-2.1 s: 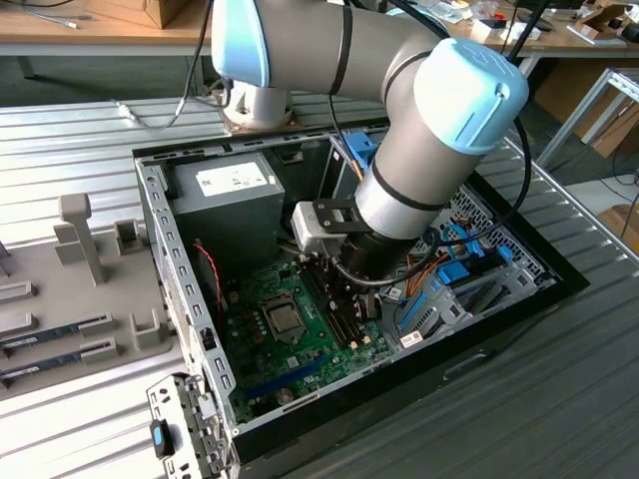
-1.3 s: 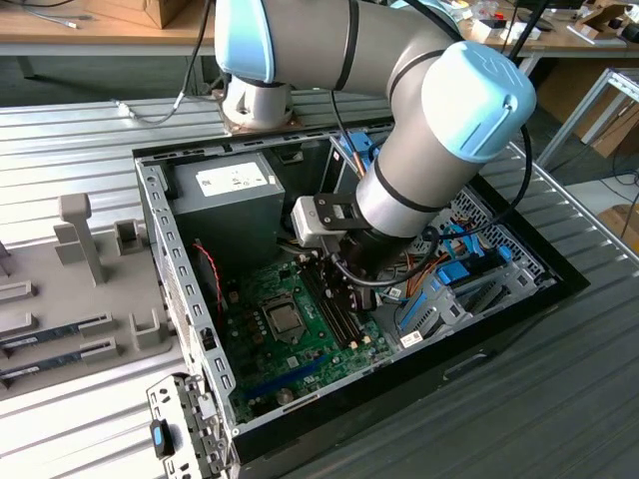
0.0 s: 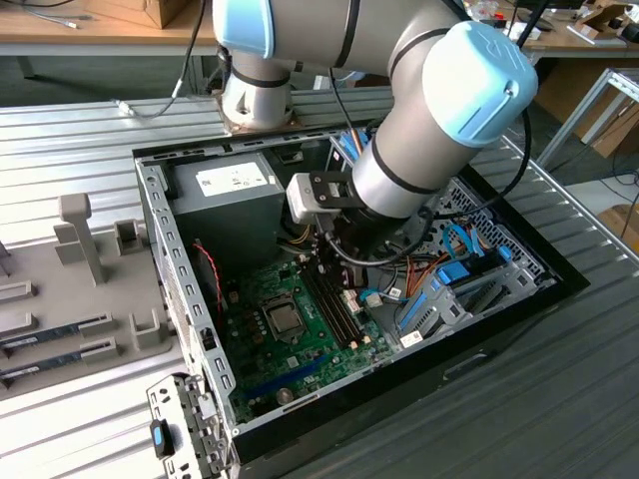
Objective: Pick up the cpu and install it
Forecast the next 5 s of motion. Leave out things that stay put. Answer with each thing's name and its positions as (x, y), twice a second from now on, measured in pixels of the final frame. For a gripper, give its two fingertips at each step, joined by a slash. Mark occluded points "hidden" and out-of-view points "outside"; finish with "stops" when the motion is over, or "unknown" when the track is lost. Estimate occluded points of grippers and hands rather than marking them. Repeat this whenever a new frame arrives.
gripper: (315, 269)/(316, 269) (311, 260)/(311, 260) (307, 258)/(307, 258) (302, 256)/(302, 256) (297, 257)/(297, 257) (293, 258)/(293, 259) (293, 258)/(293, 259) (298, 270)/(298, 271) (304, 285)/(304, 286) (305, 292)/(305, 292) (309, 302)/(309, 303)

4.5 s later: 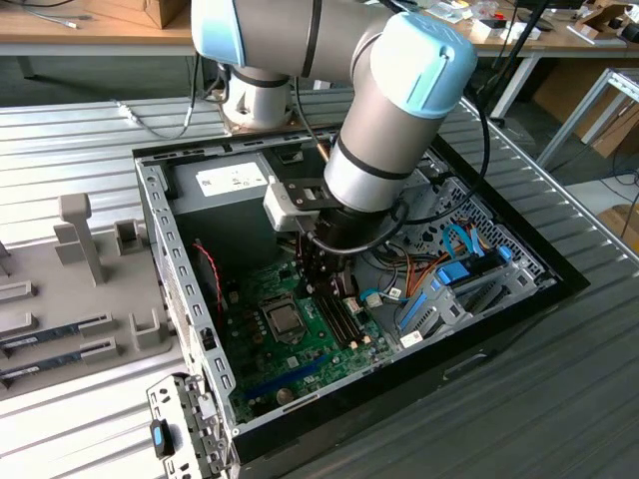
gripper: (305, 292)/(305, 292) (309, 302)/(309, 303) (311, 308)/(311, 308) (310, 311)/(310, 312) (309, 313)/(309, 314) (308, 316)/(308, 316) (306, 322)/(306, 322) (307, 327)/(307, 328) (308, 332)/(308, 332) (312, 336)/(312, 336) (317, 334)/(318, 334)

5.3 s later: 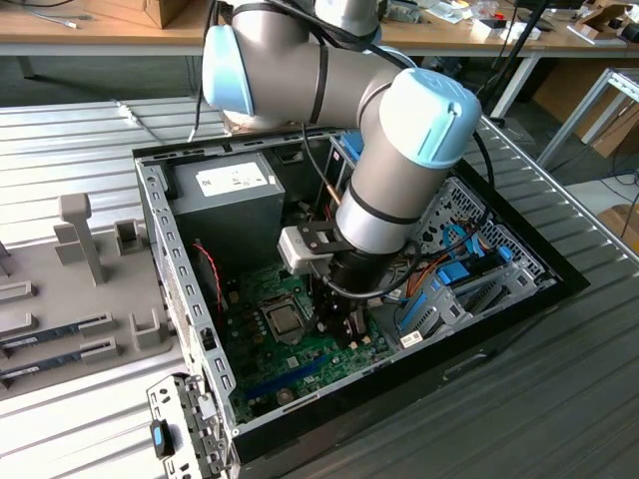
gripper: (318, 331)/(318, 331) (319, 323)/(319, 323) (318, 316)/(319, 316) (319, 315)/(319, 316) (320, 316)/(320, 317) (321, 318)/(321, 318) stops

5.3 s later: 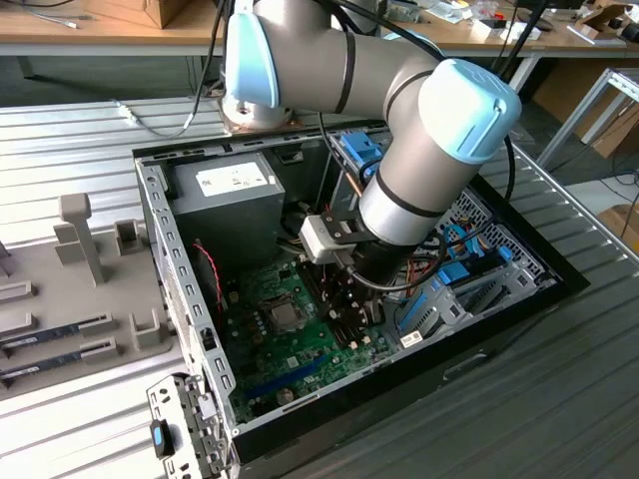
thin metal socket lever: (298, 291) (298, 292) (298, 293) (298, 293) (298, 294) (299, 294) (299, 294) (298, 293) (298, 289) (295, 284) (293, 279)
gripper: (327, 317)/(327, 317) (327, 315)/(327, 315) (328, 309)/(328, 309) (326, 306)/(326, 306) (323, 298)/(323, 299) (323, 294)/(323, 294) (323, 295)/(323, 295) (313, 297)/(313, 297) (309, 288)/(309, 288) (302, 273)/(302, 273) (296, 257)/(296, 257)

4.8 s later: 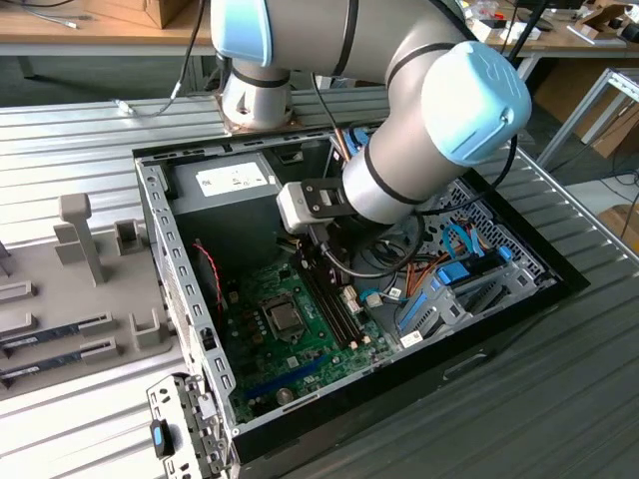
metal CPU socket load plate: (284, 317) (284, 316) (284, 315) (283, 312) (279, 301) (276, 290) (272, 282) (268, 278) stops
gripper: (298, 263)/(298, 263) (294, 251)/(294, 251) (292, 245)/(292, 245) (291, 244)/(291, 245) (290, 246)/(290, 247) (289, 252)/(289, 252) (289, 256)/(289, 256) (288, 257)/(288, 257) (288, 254)/(288, 255) (292, 270)/(292, 271) (292, 279)/(292, 279)

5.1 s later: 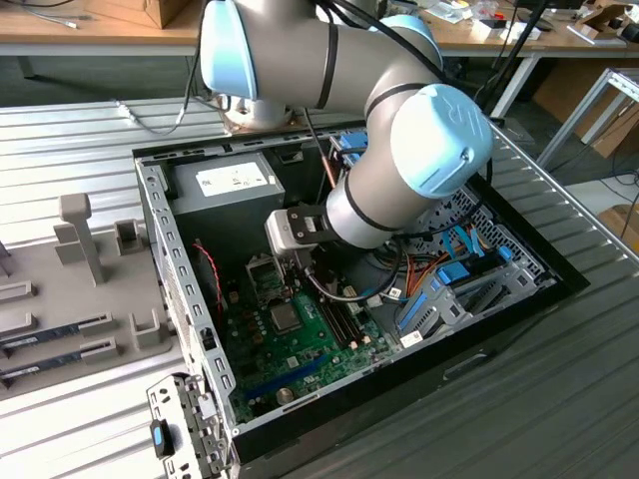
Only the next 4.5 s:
gripper: (292, 280)/(292, 280) (295, 294)/(295, 295) (298, 302)/(298, 303) (288, 308)/(288, 308) (287, 306)/(289, 310) (284, 300)/(291, 316) (283, 302)/(291, 319) stops

